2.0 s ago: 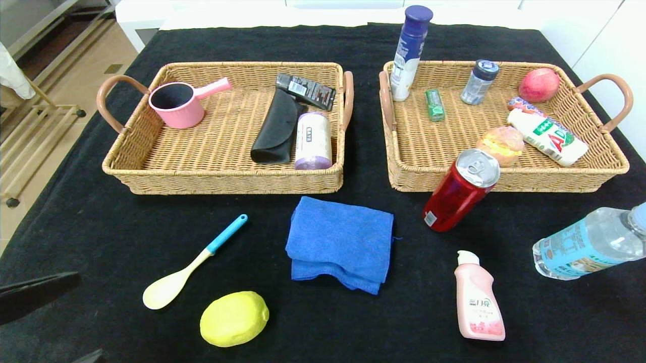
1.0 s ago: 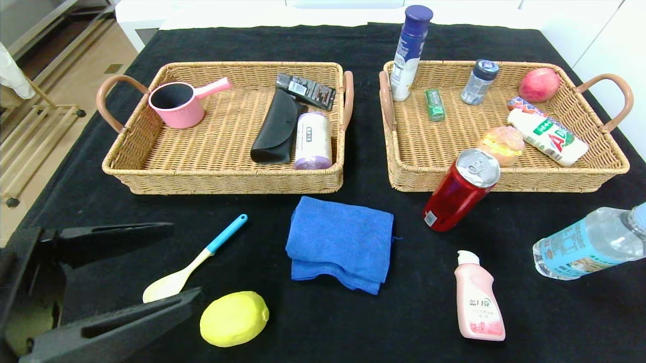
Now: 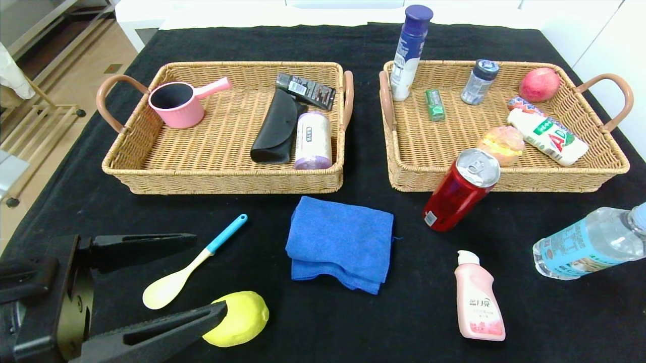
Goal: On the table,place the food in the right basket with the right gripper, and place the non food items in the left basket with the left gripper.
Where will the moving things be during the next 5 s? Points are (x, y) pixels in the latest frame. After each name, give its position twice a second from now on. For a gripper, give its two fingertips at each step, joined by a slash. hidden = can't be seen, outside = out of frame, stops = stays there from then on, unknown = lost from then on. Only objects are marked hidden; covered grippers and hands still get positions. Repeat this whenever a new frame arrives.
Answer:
clear water bottle with blue label: (591, 243) (591, 243) (591, 243) (591, 243) (591, 243) (591, 243) (592, 243) (594, 243) (600, 239) (615, 233) (616, 173)
left gripper: (197, 238)/(227, 306) (193, 239)/(224, 310) (189, 237)/(218, 311) (187, 237)/(217, 311) (186, 237)/(215, 311) (184, 237)/(213, 311) (183, 237)/(212, 312) (182, 237)/(211, 314) (180, 236)/(209, 314) (176, 233)/(205, 313) (176, 233)/(204, 313)
right gripper: outside (627, 289)/(645, 246) (612, 275)/(645, 234) (590, 255)/(632, 222) (569, 235)/(618, 210) (559, 228)/(607, 210) (559, 225)/(599, 212) (563, 225)/(595, 213) (573, 222)/(600, 210) (591, 214)/(617, 201) (601, 147)/(626, 137)

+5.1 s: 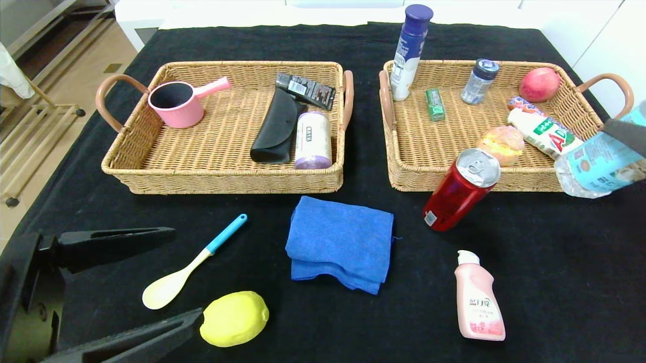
clear water bottle with blue label: (616, 153) (567, 102) (522, 93) (496, 95) (484, 105) (474, 118) stops
left gripper: (176, 233)/(204, 313) (176, 234)/(204, 315) (175, 234)/(203, 317) (176, 235)/(203, 318) (176, 236)/(204, 319) (176, 236)/(203, 319) (177, 238)/(205, 321) (180, 240)/(208, 323) (183, 243)/(210, 325) (185, 244)/(213, 328) (184, 245)/(212, 332)
right gripper: (603, 126)/(628, 117) (546, 84)/(574, 79) (496, 82)/(525, 77) (472, 88)/(501, 82) (464, 94)/(493, 89) (458, 97)/(494, 91) (469, 104)/(515, 96) (501, 116)/(547, 110) (525, 143)/(579, 140) (529, 207)/(581, 192) (530, 259)/(573, 228)

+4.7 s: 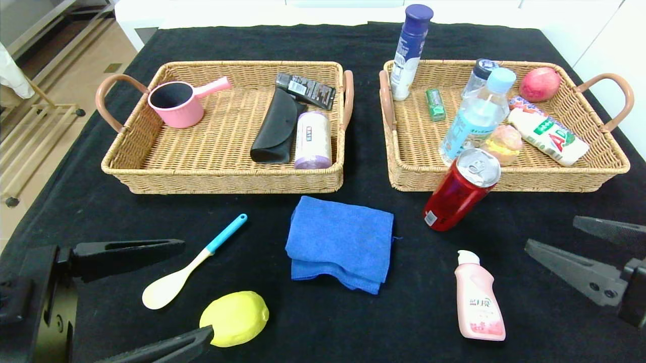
red drink can: (460, 191) (460, 191) (460, 191) (460, 191) (460, 191) (460, 191) (460, 191) (459, 191) (457, 191) (455, 191) (482, 178)
right gripper: (526, 245)/(573, 221) (528, 266)/(569, 231) (506, 261)/(549, 226) (478, 240)/(527, 212) (450, 218)/(505, 198) (432, 203)/(491, 186) (423, 202)/(482, 185) (425, 201)/(478, 186) (429, 200)/(475, 186) (433, 199)/(473, 186) (456, 189)/(498, 176)

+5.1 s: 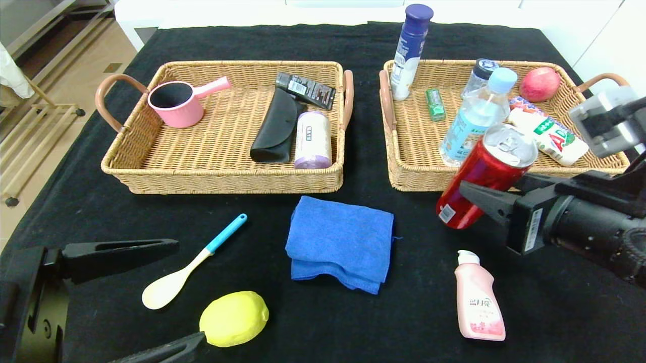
red drink can: (487, 176) (505, 106) (478, 92) (450, 85) (442, 97) (435, 106) (428, 118) stops
left gripper: (179, 244)/(205, 336) (177, 242)/(203, 333) (172, 239)/(198, 331) (167, 236)/(193, 329) (168, 238)/(194, 331) stops
right gripper: (460, 188)/(502, 174) (476, 116)/(522, 106) (452, 100)/(495, 92) (427, 90)/(466, 84) (420, 102)/(457, 94) (415, 106)/(455, 98) (414, 112)/(464, 103) (421, 133)/(472, 121) (447, 177)/(505, 157) (487, 238)/(544, 218) (475, 263)/(535, 248)

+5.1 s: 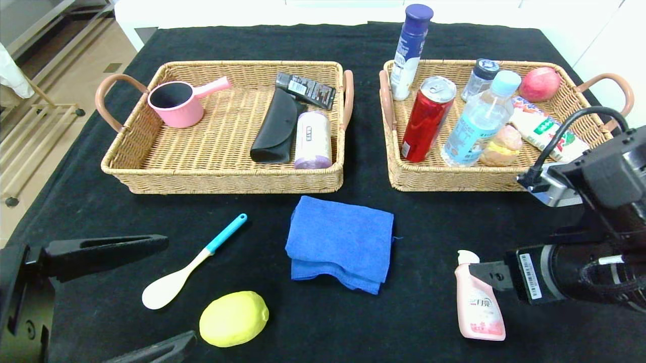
pink detergent bottle: (478, 298) (478, 298) (478, 298) (479, 298) (481, 298) (481, 298) (453, 269) (416, 233) (380, 196) (337, 161) (307, 134)
left gripper: (169, 240)/(195, 335) (164, 239)/(189, 336) (159, 238)/(184, 337) (155, 237)/(179, 338) (154, 237)/(179, 339) (155, 238)/(179, 340) (154, 237)/(177, 341) (152, 237)/(174, 341) (150, 236)/(172, 341) (142, 235)/(164, 344) (135, 234)/(156, 345)
right gripper: (468, 268)/(530, 254) (458, 279)/(522, 265) (448, 291)/(514, 275) (442, 300)/(506, 285) (453, 300)/(498, 290) (453, 300)/(498, 290) (425, 272)/(470, 263) (389, 237)/(436, 228) (353, 202)/(401, 193) (312, 169)/(358, 162) (283, 147)/(328, 141)

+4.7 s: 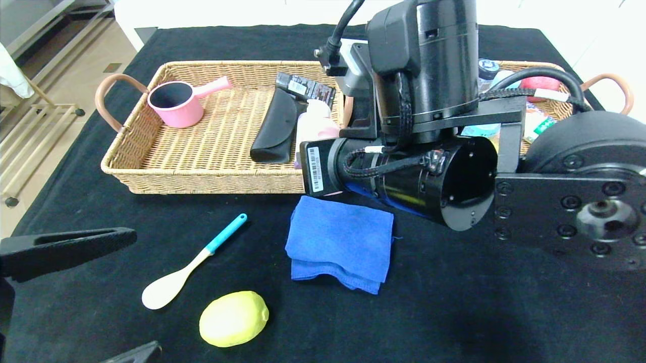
pink detergent bottle: (321, 146) (294, 124) (290, 115) (288, 108) (287, 103) (288, 109) (273, 132) (259, 155) (252, 165) stops
left gripper: (136, 234)/(158, 345) (133, 234)/(155, 346) (139, 237)/(160, 348) (143, 239)/(165, 350) (144, 240)/(168, 351) (147, 242)/(172, 352) (147, 242)/(172, 352) (147, 242)/(172, 352) (151, 240)/(180, 340) (158, 236)/(196, 318) (164, 233)/(210, 299)
right gripper: (297, 156)/(342, 150) (270, 138)/(315, 132) (266, 129)/(310, 125) (264, 120)/(307, 119) (263, 113)/(309, 114) (266, 116)/(319, 115) (273, 131)/(331, 125) (280, 146)/(343, 135) (327, 183)/(381, 158) (408, 239)/(444, 194) (478, 287)/(498, 225)

